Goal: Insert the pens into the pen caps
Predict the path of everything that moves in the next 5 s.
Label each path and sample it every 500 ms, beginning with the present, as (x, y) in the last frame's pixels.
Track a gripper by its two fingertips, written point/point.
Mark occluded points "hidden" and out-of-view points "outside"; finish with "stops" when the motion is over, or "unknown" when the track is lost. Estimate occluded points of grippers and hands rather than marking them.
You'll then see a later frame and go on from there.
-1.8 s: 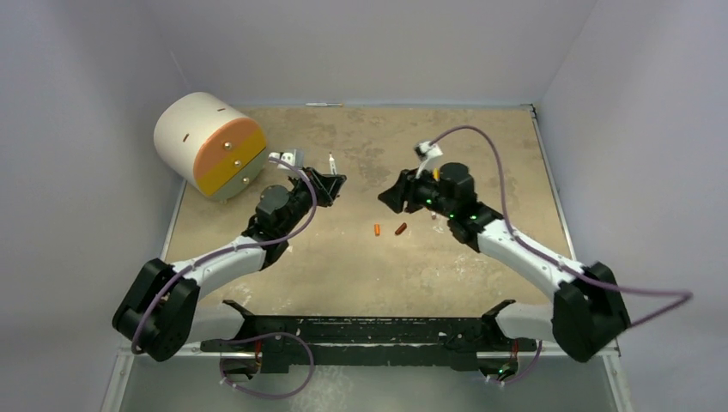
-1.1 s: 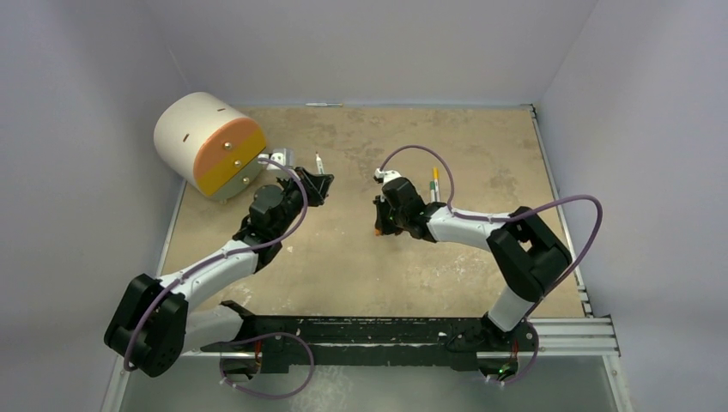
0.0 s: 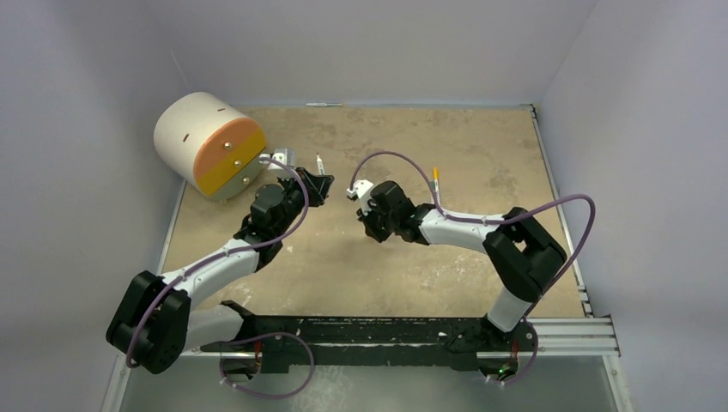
robot's right gripper: (367, 231)/(368, 230) (363, 235)/(367, 230) (358, 230)/(372, 226) (359, 235)/(381, 241) (364, 237)/(376, 241) (368, 239)/(374, 240) (360, 227)/(377, 233) (361, 226)/(375, 232) (365, 224)/(379, 230) (366, 220)/(381, 226) (365, 226)/(381, 233)

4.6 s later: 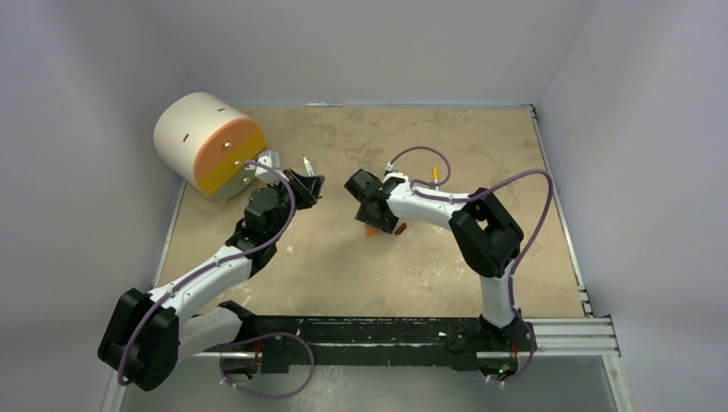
robot's right gripper: (367, 219)/(385, 227) (365, 229)/(381, 235) (368, 231)/(378, 235) (371, 230)/(377, 232) (370, 229)/(382, 233) (376, 227)/(383, 230) (373, 225)/(387, 230) (369, 230)/(381, 234) (371, 230)/(381, 233) (377, 231)/(379, 232) (381, 228)/(381, 228)

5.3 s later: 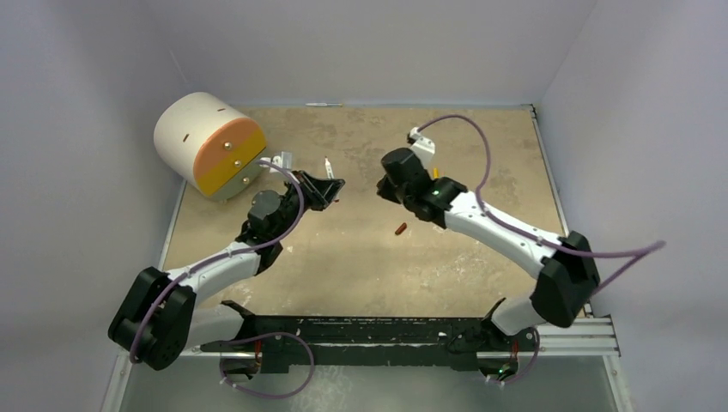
white pen with orange tip: (332, 180) (364, 192) (374, 196) (382, 199) (382, 198) (382, 198) (382, 198) (382, 195) (386, 191) (388, 187) (389, 193)
orange pen cap: hidden (389, 156) (386, 159) (384, 162) (388, 161) (392, 160) (388, 163) (387, 167) (390, 163) (393, 162) (394, 172)
robot's left gripper: (340, 180)/(342, 180) (384, 199)/(386, 200) (392, 204)/(393, 205) (393, 202)/(394, 204) (393, 200)/(395, 202) (394, 201)/(395, 203) (394, 201)/(395, 203) (393, 196)/(394, 198) (397, 192)/(398, 194) (399, 188)/(400, 191) (402, 195)/(402, 198)
robot's right gripper: (382, 184)/(382, 184) (387, 154)/(387, 154) (385, 164)/(385, 164) (385, 163)/(385, 163) (387, 163)/(387, 163) (392, 160)/(392, 160) (388, 163)/(388, 163) (386, 168)/(386, 168) (388, 166)/(390, 165) (390, 167)/(400, 163) (386, 157)/(397, 150)

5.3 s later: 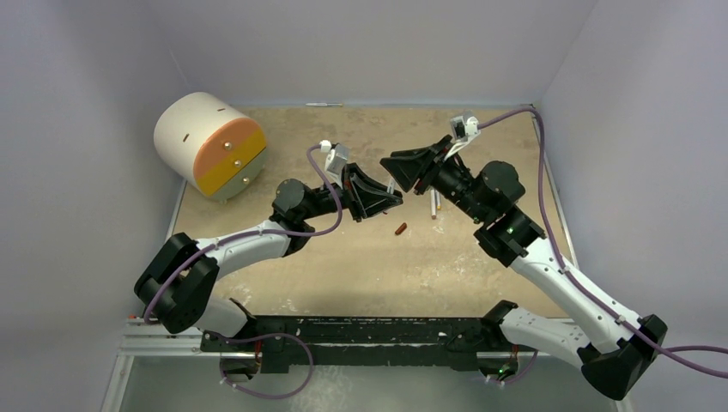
robot's right gripper: (383, 158)/(391, 153) (384, 157)/(390, 154) (384, 158)/(388, 155) (386, 159)/(387, 158) (388, 163)/(389, 161) (388, 166)/(389, 165) (392, 168)/(394, 167) stops

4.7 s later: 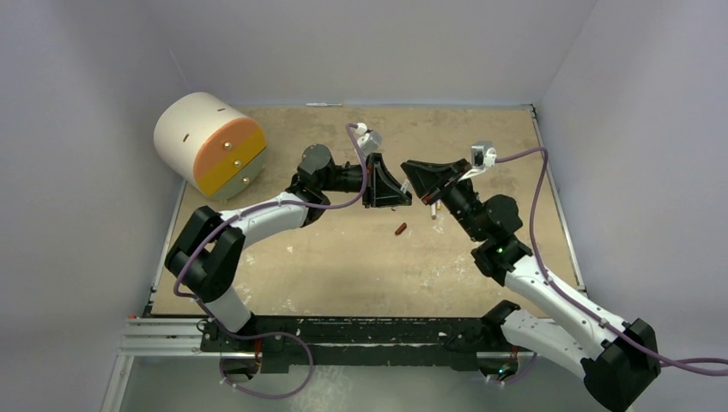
white pen with orange tip: (402, 192) (401, 188) (393, 182) (389, 176) (387, 176) (388, 162) (390, 130) (386, 127) (385, 141) stops
robot's left gripper: (412, 194)/(412, 196) (414, 187)/(414, 190) (404, 180)/(404, 184) (404, 172)/(404, 176) (406, 169)/(406, 173) (412, 173)/(412, 176) (399, 107)/(401, 110) (396, 104)/(398, 107) (393, 124)/(395, 127) stops
robot's right gripper: (396, 171)/(398, 170) (397, 166)/(399, 165) (396, 170)/(398, 169) (395, 166)/(397, 165) (388, 170)/(390, 169) (395, 170)/(397, 170) (377, 219)/(383, 217) (386, 204)/(395, 201) (397, 171)/(409, 167) (382, 170)/(393, 164) (386, 160)/(387, 160)

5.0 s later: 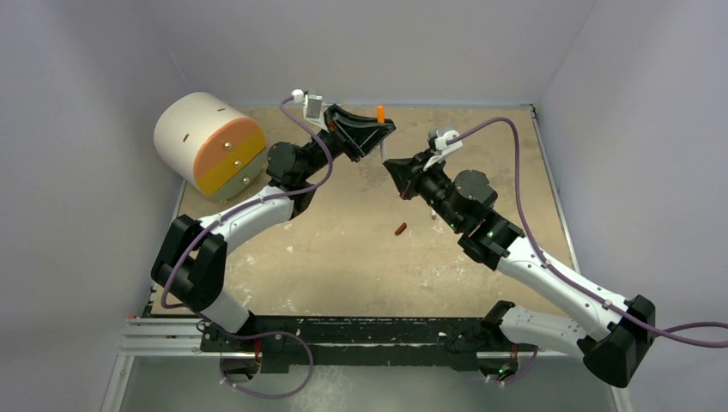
white pen with orange tip: (382, 138) (383, 140) (383, 141) (383, 141) (383, 142) (386, 145) (394, 138) (395, 138) (395, 138) (394, 143) (393, 154)
orange pen cap: (380, 114) (383, 116) (384, 117) (384, 117) (383, 118) (387, 122) (396, 114) (397, 114) (398, 115) (398, 122) (398, 135)
robot's left gripper: (393, 122)/(395, 125) (396, 124)/(397, 127) (396, 125)/(397, 128) (396, 127)/(398, 130) (396, 127)/(397, 130) (398, 131)/(401, 140) (402, 141)/(404, 152) (402, 144)/(403, 147) (402, 143)/(403, 146) (401, 144)/(402, 148) (397, 159)/(399, 162)
robot's right gripper: (387, 160)/(387, 160) (380, 160)/(389, 156) (380, 160)/(381, 160) (380, 160)/(380, 160) (380, 159)/(380, 159) (380, 161)/(381, 161) (389, 155)/(389, 155) (388, 156)/(388, 156) (385, 159)/(390, 156) (401, 171)/(413, 162) (400, 148)/(418, 142)

